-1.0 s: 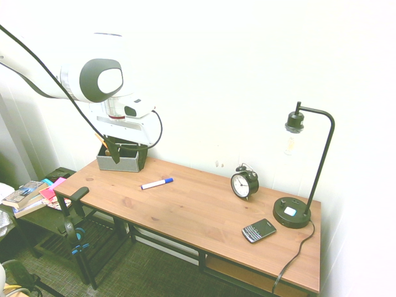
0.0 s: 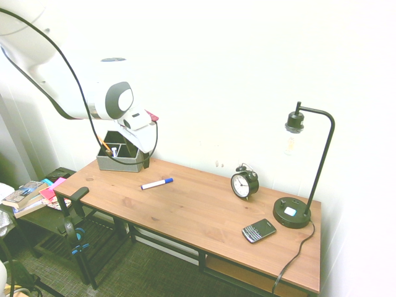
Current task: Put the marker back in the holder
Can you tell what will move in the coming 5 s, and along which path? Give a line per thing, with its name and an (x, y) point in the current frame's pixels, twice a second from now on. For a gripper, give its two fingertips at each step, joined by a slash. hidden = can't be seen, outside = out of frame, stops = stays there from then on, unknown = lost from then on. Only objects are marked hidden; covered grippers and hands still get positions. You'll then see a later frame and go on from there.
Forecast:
white marker with blue cap: (157, 184) (157, 184) (157, 184) (157, 184) (157, 183) (157, 183) (143, 169) (129, 154) (118, 145) (117, 150) (120, 156)
gripper: (146, 166)/(135, 155) (151, 172)/(143, 161) (149, 183)/(143, 171) (151, 190)/(145, 178) (153, 189)/(148, 180) (151, 186)/(149, 182) (138, 160)/(137, 159) (116, 141)/(116, 140) (113, 142)/(113, 140) (112, 148)/(112, 146) (113, 149)/(112, 142)

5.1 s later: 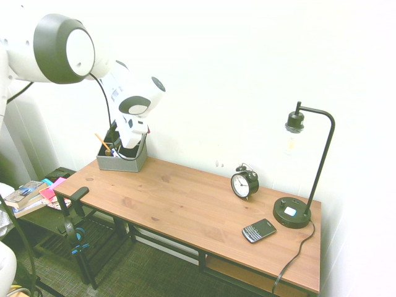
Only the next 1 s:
gripper: (112, 147)/(110, 140) (114, 153)/(102, 140) (154, 157)/(133, 151)

